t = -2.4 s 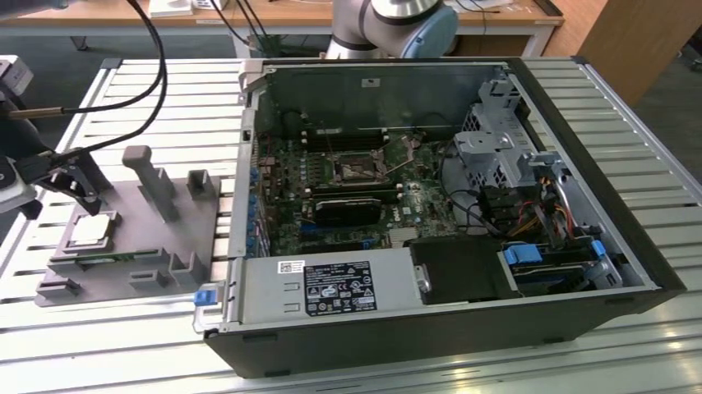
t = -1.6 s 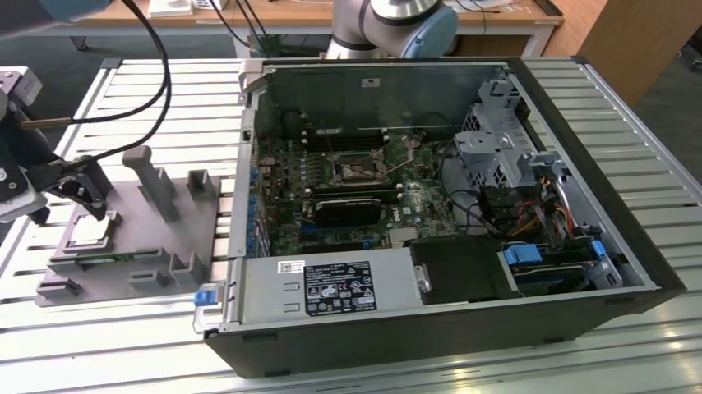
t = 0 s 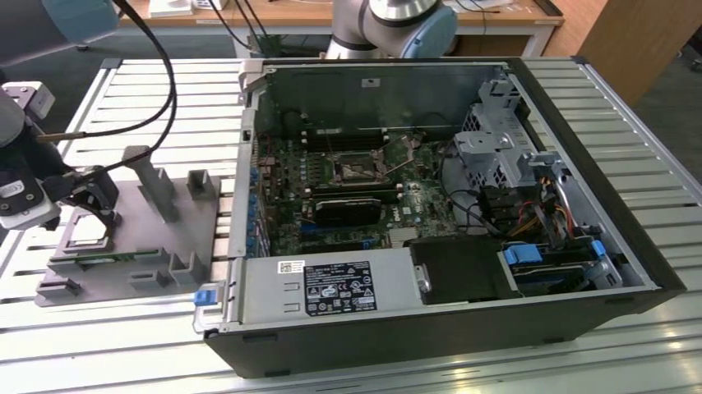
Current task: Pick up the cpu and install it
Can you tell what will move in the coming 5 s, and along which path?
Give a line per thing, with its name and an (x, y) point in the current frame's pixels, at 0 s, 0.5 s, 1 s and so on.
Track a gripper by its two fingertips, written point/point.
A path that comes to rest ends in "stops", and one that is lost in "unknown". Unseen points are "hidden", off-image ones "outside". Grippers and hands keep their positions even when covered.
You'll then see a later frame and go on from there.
gripper: (116, 246)/(67, 251) (118, 248)/(70, 253) (120, 249)/(72, 254) (120, 250)/(73, 255) (119, 251)/(77, 256) (120, 251)/(78, 255) (117, 251)/(82, 254) (117, 251)/(82, 254) (117, 250)/(82, 254) (115, 251)/(84, 254) (111, 246)/(78, 249)

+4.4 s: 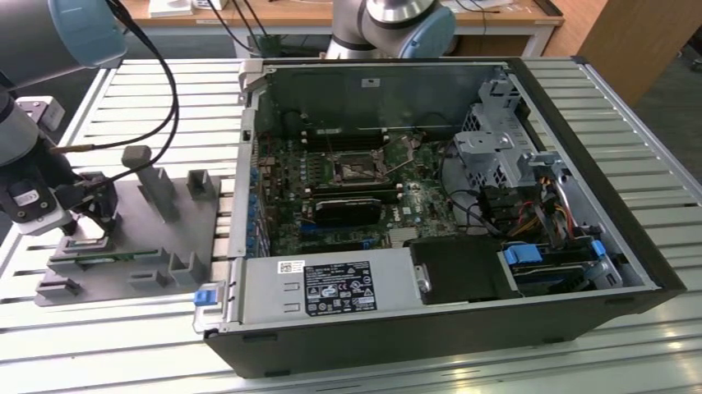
silver CPU chip: (90, 230) (84, 224) (76, 216) (66, 206) (54, 195) (43, 184) (31, 172) (20, 161) (9, 147) (5, 135) (11, 128)
gripper: (115, 251)/(84, 254) (112, 248)/(80, 251) (105, 240)/(71, 243) (96, 232)/(62, 235) (88, 223)/(52, 226) (78, 213)/(41, 216) (68, 203)/(29, 206) (57, 191)/(17, 195) (45, 179)/(3, 183) (33, 166)/outside (19, 152)/outside

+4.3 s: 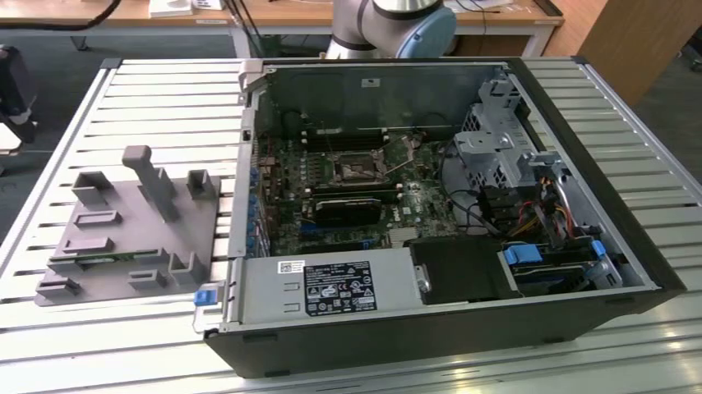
silver CPU chip: (2, 138) (8, 131) (14, 124) (20, 117) (30, 112) (53, 112) (76, 112) (99, 112) (122, 112) (144, 113) (166, 114)
gripper: (38, 171)/outside (25, 157)/outside (24, 150)/outside (45, 148)/outside (68, 146)/(23, 149) (91, 145)/(46, 147) (113, 143)/(68, 146) (134, 143)/(90, 145) (155, 143)/(111, 144) (175, 143)/(133, 145) (196, 143)/(154, 145)

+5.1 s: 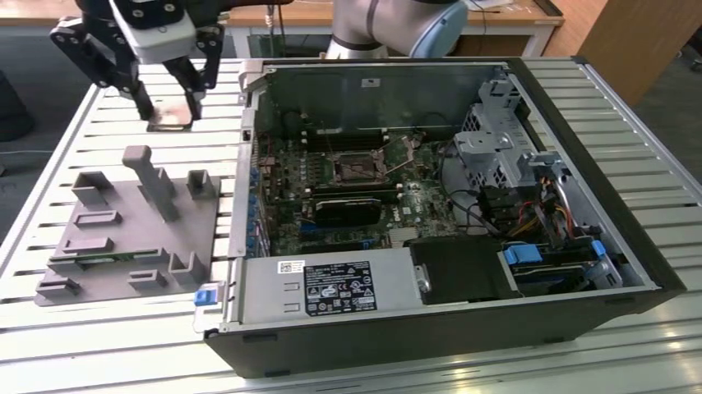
silver CPU chip: (170, 114) (192, 114) (213, 115) (235, 116) (258, 116) (274, 115) (286, 114) (304, 114) (313, 110) (318, 103) (326, 99)
gripper: (200, 143)/(158, 145) (220, 142)/(179, 144) (240, 142)/(200, 143) (260, 142)/(220, 143) (279, 141)/(241, 142) (295, 138)/(257, 139) (307, 136)/(270, 137) (324, 136)/(287, 137) (333, 132)/(298, 133) (336, 124)/(301, 125) (340, 118)/(306, 120)

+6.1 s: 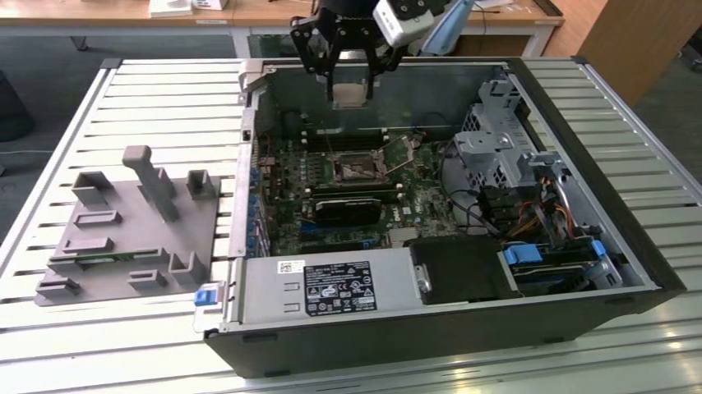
silver CPU chip: (350, 95) (352, 97) (353, 99) (355, 100) (357, 102) (357, 104) (357, 106) (357, 108) (356, 111) stops
gripper: (365, 113)/(332, 115) (372, 109)/(340, 111) (372, 112)/(341, 113) (373, 116)/(342, 115) (373, 120)/(342, 117) (373, 123)/(343, 118) (374, 126)/(344, 120) (374, 129)/(345, 121) (373, 132)/(346, 122) (373, 134)/(347, 123) (373, 138)/(348, 125)

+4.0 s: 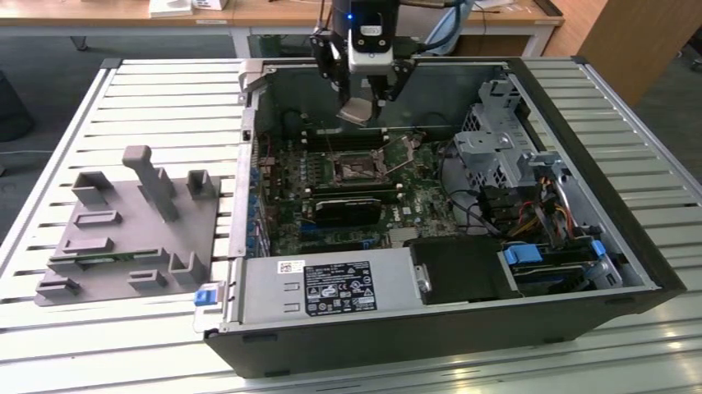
silver CPU chip: (356, 111) (356, 113) (356, 116) (355, 120) (355, 124) (355, 129) (355, 133) (355, 136) stops
gripper: (373, 132)/(346, 122) (373, 134)/(347, 123) (373, 138)/(348, 125) (372, 143)/(349, 129) (373, 148)/(352, 133) (373, 153)/(353, 137) (372, 158)/(354, 141) (371, 161)/(355, 143) (370, 163)/(356, 144) stops

